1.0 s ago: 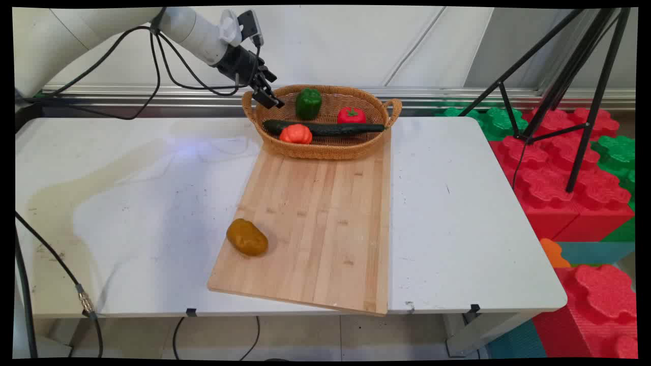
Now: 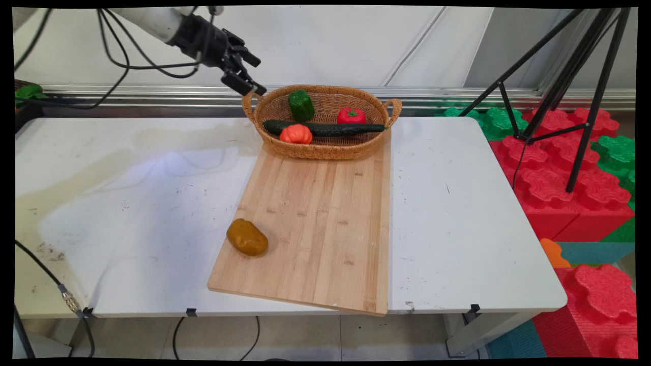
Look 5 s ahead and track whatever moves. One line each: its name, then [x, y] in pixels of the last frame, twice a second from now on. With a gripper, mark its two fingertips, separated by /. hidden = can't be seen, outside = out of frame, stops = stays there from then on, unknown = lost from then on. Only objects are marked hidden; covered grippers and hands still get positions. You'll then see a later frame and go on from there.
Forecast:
brown potato: [247, 237] [247, 237] [247, 237] [247, 237] [247, 237] [247, 237] [248, 234] [249, 228] [250, 218] [251, 182] [261, 129]
black two-finger gripper: [263, 91]/[258, 63] [243, 113]/[243, 81] [224, 155]/[232, 119] [219, 196]/[233, 158] [225, 232]/[242, 193] [232, 250]/[251, 212] [238, 254]/[256, 218] [241, 247]/[256, 214] [244, 235]/[255, 206] [247, 201]/[252, 173] [259, 148]/[259, 119]

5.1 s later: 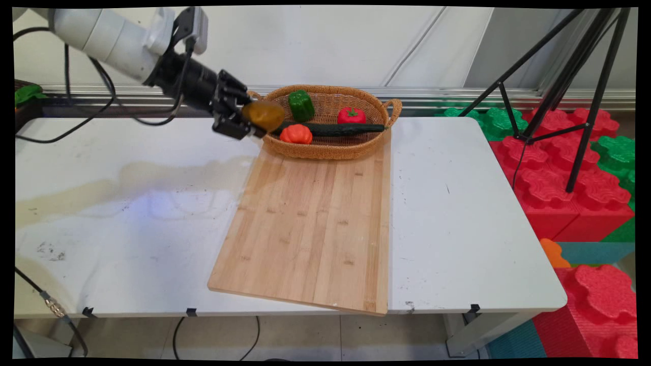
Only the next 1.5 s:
brown potato: [263, 115] [279, 91] [292, 82] [300, 83]
black two-finger gripper: [262, 134]/[260, 105] [280, 108]/[273, 85] [296, 97]/[287, 79] [304, 98]/[295, 79]

